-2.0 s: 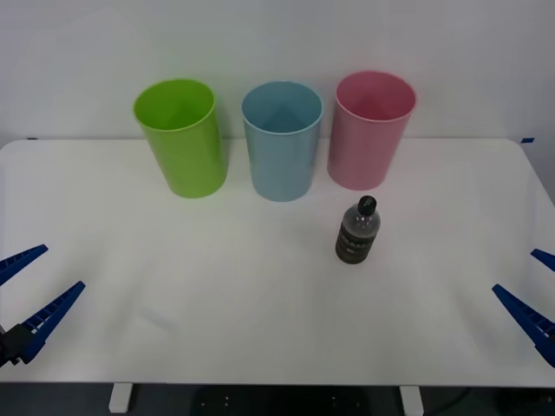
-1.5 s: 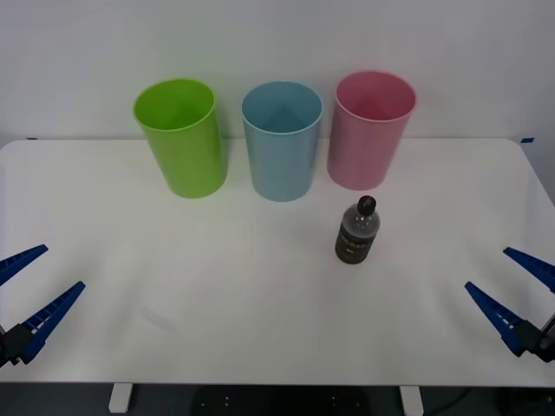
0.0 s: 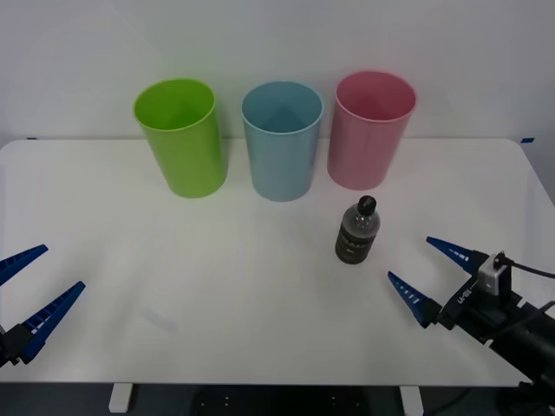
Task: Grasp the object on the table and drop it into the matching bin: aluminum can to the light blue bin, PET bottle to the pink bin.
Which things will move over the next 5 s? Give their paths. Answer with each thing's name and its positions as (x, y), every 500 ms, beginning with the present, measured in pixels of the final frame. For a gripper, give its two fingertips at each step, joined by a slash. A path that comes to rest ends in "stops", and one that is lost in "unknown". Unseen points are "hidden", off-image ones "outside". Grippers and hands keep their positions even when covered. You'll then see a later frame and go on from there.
PET tea bottle with black cap: (357, 231) (357, 231) (357, 231) (358, 230) (359, 229) (360, 228) (370, 221) (392, 211) (422, 201) (447, 162) (460, 106)
robot's right gripper: (393, 273)/(428, 241) (370, 264)/(407, 234) (352, 255)/(389, 227) (338, 247)/(373, 220) (330, 241)/(365, 215) (342, 232)/(353, 224) (350, 223)/(359, 218) (369, 209)/(378, 204) (392, 202)/(401, 198) (413, 170)/(423, 166) (424, 110)/(434, 106)

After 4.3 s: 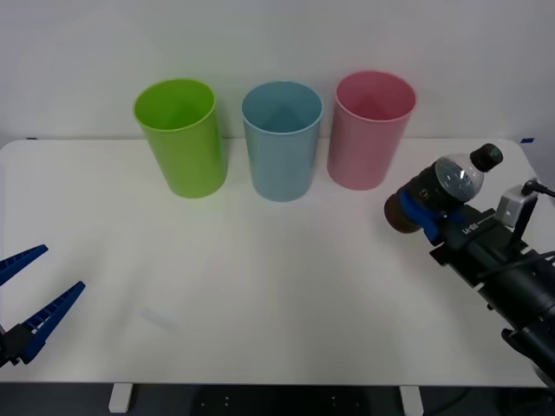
PET tea bottle with black cap: (441, 189) (454, 132) (455, 77) (436, 44) (415, 51) (395, 88) (375, 125) (364, 145) (358, 143) stops
robot's right gripper: (407, 189)/(417, 185) (421, 136)/(431, 132) (419, 78)/(429, 75) (406, 46)/(416, 43) (394, 43)/(404, 40) (383, 46)/(394, 43) (366, 50)/(409, 38) (366, 60)/(408, 47) (382, 86)/(423, 69) (398, 130)/(437, 106) (412, 177)/(449, 142)

